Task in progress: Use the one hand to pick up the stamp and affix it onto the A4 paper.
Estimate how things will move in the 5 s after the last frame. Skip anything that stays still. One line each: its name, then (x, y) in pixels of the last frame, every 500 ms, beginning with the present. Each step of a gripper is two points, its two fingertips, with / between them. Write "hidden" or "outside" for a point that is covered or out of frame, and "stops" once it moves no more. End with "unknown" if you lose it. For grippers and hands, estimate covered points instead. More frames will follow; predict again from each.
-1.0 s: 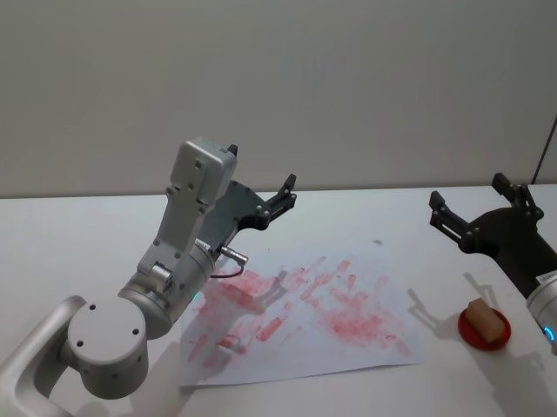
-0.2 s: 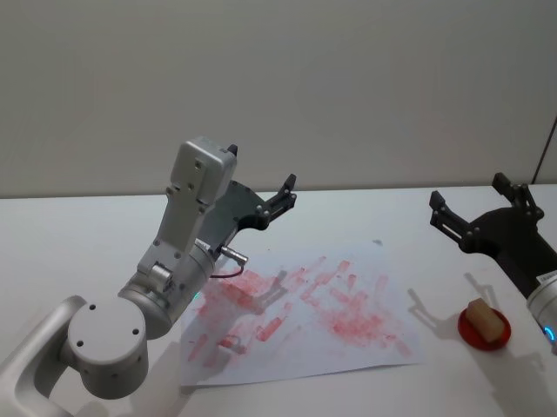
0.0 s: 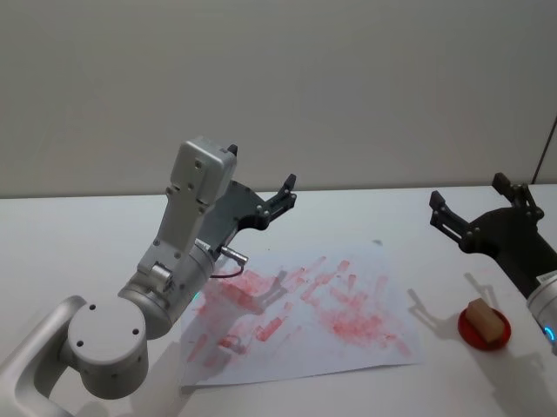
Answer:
wooden block stamp: (485, 320) (485, 320) (485, 320) (485, 320) (485, 320) (485, 320) (485, 319) (480, 307) (466, 278) (452, 249) (392, 238)
robot's right gripper: (434, 199)/(493, 181) (439, 202)/(498, 185) (468, 226)/(529, 211) (473, 267)/(532, 252) (462, 306)/(519, 291) (458, 320)/(513, 303) (461, 320)/(503, 307) (474, 317)/(490, 312) (479, 298)/(491, 294) (443, 247)/(455, 241) (384, 232)/(395, 225)

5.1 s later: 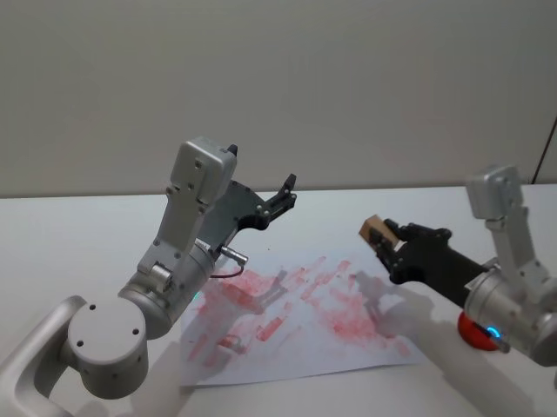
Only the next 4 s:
wooden block stamp: (379, 235) (355, 271) (349, 291) (349, 287) (347, 261) (394, 228) (458, 252) (489, 283) (486, 296)
robot's right gripper: (373, 235)/(383, 229) (348, 270)/(357, 263) (342, 290)/(350, 284) (341, 293)/(350, 287) (341, 261)/(350, 254) (388, 222)/(399, 217) (454, 251)/(466, 247) (486, 281)/(498, 278) (480, 294)/(492, 290)

